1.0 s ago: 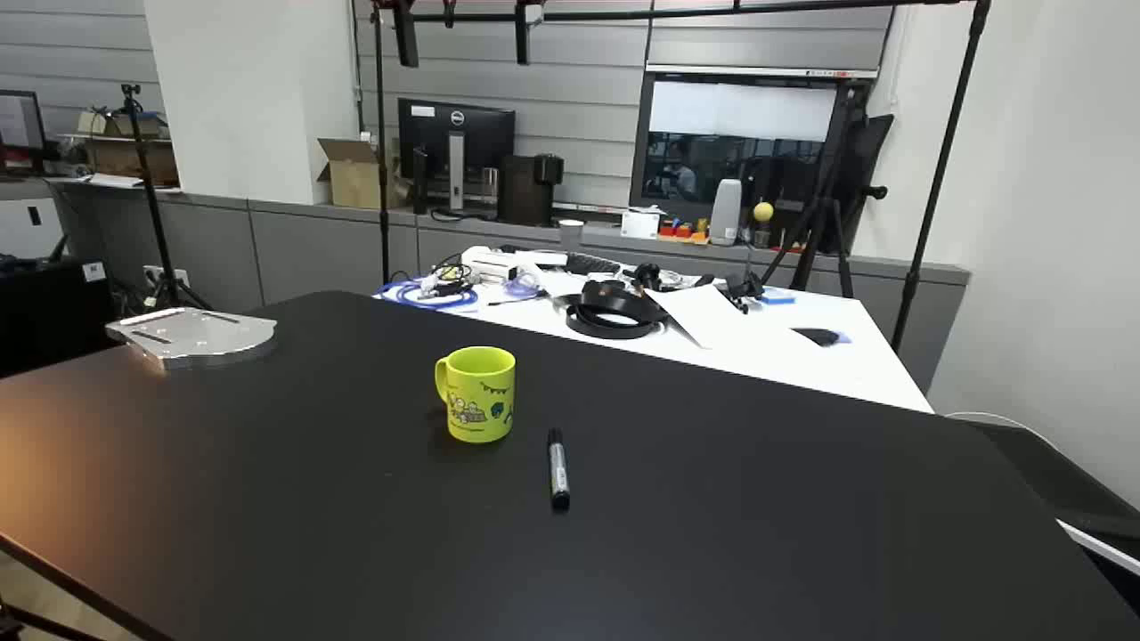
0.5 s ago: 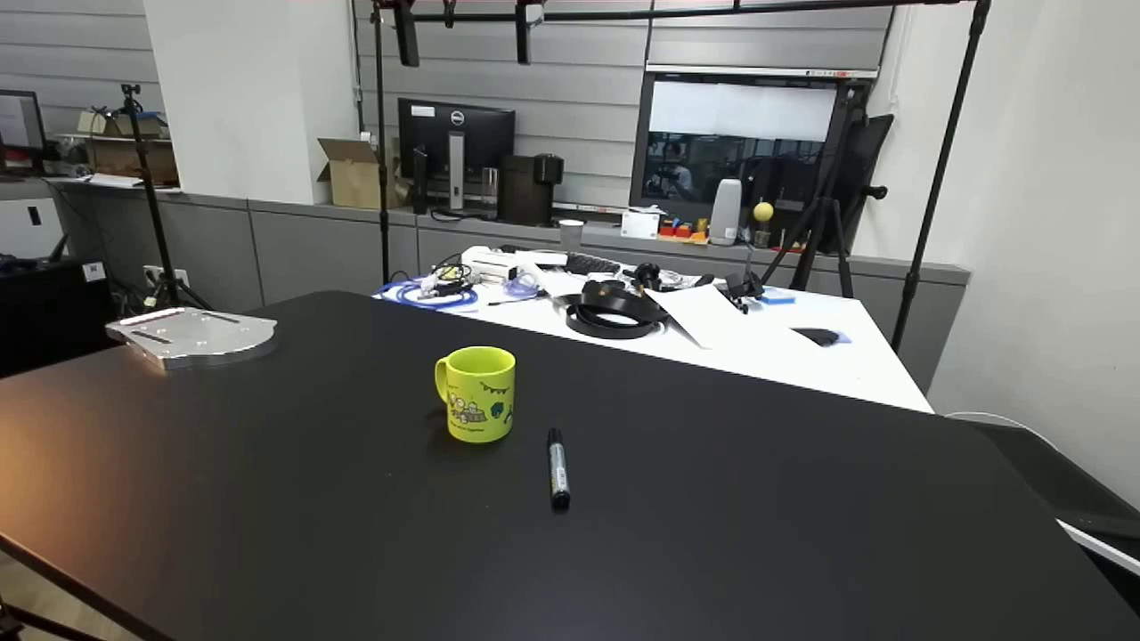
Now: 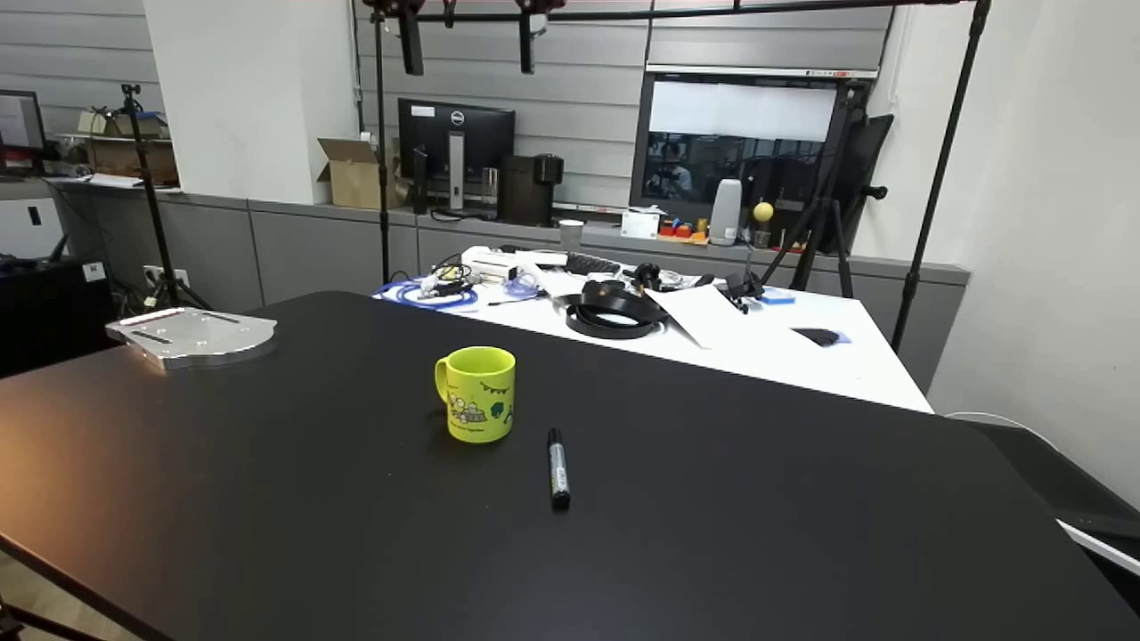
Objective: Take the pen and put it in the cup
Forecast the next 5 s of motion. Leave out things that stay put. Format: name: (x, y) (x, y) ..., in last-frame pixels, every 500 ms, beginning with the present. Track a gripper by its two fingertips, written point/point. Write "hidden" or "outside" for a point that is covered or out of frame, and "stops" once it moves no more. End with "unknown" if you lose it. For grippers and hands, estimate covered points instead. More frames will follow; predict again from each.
black and silver marker pen: (558, 468) (558, 468) (558, 468) (558, 468) (558, 468) (558, 468) (558, 468) (558, 468) (561, 465) (572, 453) (575, 407)
gripper: (527, 71)/(423, 73) (596, 179)/(503, 179) (629, 272)/(548, 273) (623, 293)/(543, 295) (596, 355)/(519, 356) (587, 409)/(509, 406) (591, 448)/(511, 443) (602, 459)/(524, 455) (600, 475)/(549, 474) (588, 471)/(571, 471) (594, 426)/(577, 427)

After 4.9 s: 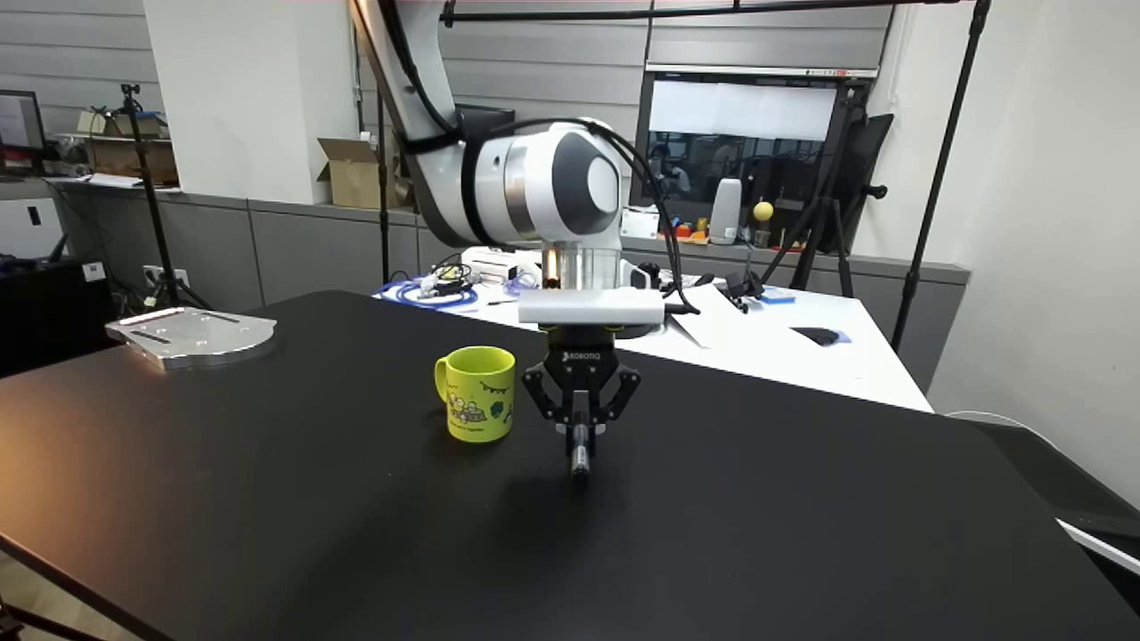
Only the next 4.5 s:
black and silver marker pen: (581, 443) (558, 308) (528, 289) (495, 298) (488, 306) (492, 309) (491, 310) (485, 318) (482, 346) (486, 365)
gripper: (590, 453)/(573, 453) (580, 321)/(560, 323) (510, 259)/(490, 260) (493, 302)/(474, 303) (501, 323)/(482, 323) (505, 325)/(487, 326) (502, 322)/(484, 322) (498, 335)/(480, 335) (493, 357)/(475, 357) (504, 354)/(464, 355)

